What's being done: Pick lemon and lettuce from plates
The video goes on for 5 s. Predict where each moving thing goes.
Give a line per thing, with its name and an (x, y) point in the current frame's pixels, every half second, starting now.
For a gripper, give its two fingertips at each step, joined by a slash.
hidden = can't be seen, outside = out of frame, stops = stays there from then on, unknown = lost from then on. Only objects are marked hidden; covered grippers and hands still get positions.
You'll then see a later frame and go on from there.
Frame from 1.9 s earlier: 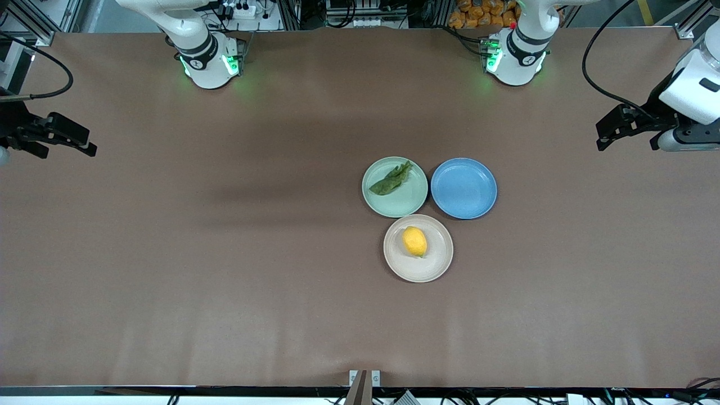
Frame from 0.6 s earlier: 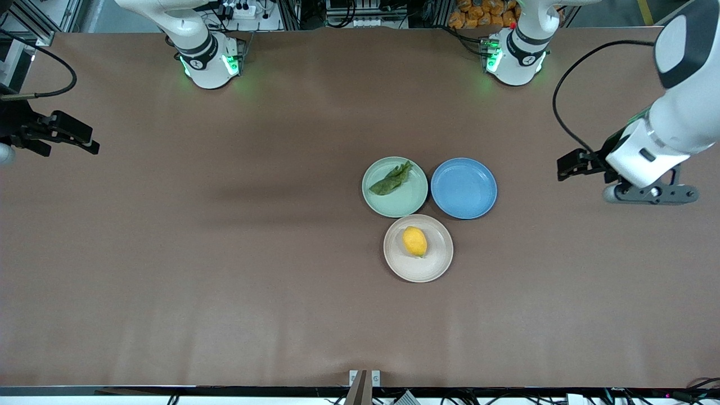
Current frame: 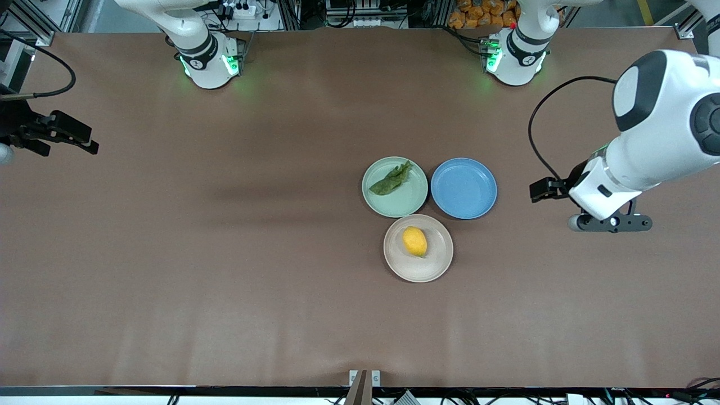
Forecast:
yellow lemon: (415, 241) (415, 241) (415, 241) (415, 241) (415, 241) (415, 241) (415, 241) (422, 245) (452, 255) (488, 246) (511, 223)
robot's left gripper: (535, 198)/(575, 198) (507, 220)/(545, 216) (467, 243)/(501, 233) (431, 251)/(462, 243) (410, 245)/(440, 238) (404, 245)/(433, 238) (403, 244)/(425, 239) (411, 252)/(431, 246) (442, 261)/(463, 253) (482, 251)/(504, 243) (500, 218)/(523, 212)
robot's right gripper: (50, 152)/(95, 150) (49, 151)/(94, 150) (48, 151)/(93, 150) (42, 151)/(88, 150) (97, 157)/(143, 156) (188, 162)/(231, 163) (281, 170)/(318, 175) (332, 170)/(364, 179) (360, 170)/(388, 181) (372, 172)/(399, 183) (376, 175)/(399, 185)

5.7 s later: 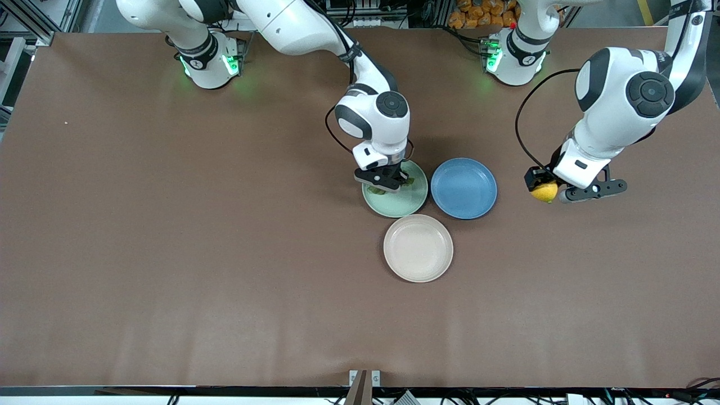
yellow lemon: (544, 189) (555, 201) (562, 214) (566, 229) (569, 242) stops
green lettuce leaf: (391, 180) (381, 182) (330, 192) (257, 208) (192, 223) (186, 231) (181, 239) stops
robot's left gripper: (531, 187)/(554, 183) (540, 193)/(564, 189) (561, 222)/(584, 218) (561, 241)/(582, 238) (555, 248)/(585, 243) (527, 247)/(557, 240) (526, 217)/(556, 211) (528, 196)/(559, 190) (547, 193)/(582, 186) (574, 166)/(616, 159) (603, 143)/(652, 137)
robot's right gripper: (384, 188)/(385, 188) (373, 191)/(373, 191) (322, 197)/(322, 197) (222, 220)/(223, 220) (179, 233)/(179, 233) (175, 250)/(176, 250) (159, 257)/(179, 263) (121, 246)/(158, 255) (82, 211)/(125, 220) (40, 172)/(89, 179) (12, 146)/(65, 149)

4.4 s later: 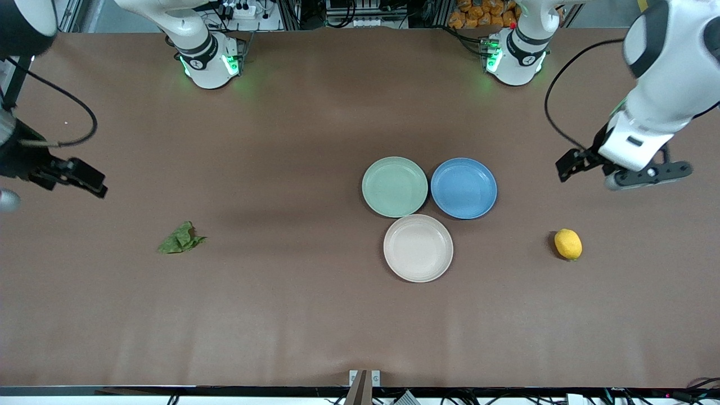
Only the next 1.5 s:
robot's left gripper: (564, 177)/(604, 170) (600, 147)/(648, 141) (610, 131)/(661, 128) (609, 126)/(660, 125)
robot's right gripper: (53, 184)/(101, 191) (15, 150)/(68, 153) (17, 137)/(68, 138) (24, 138)/(74, 140)

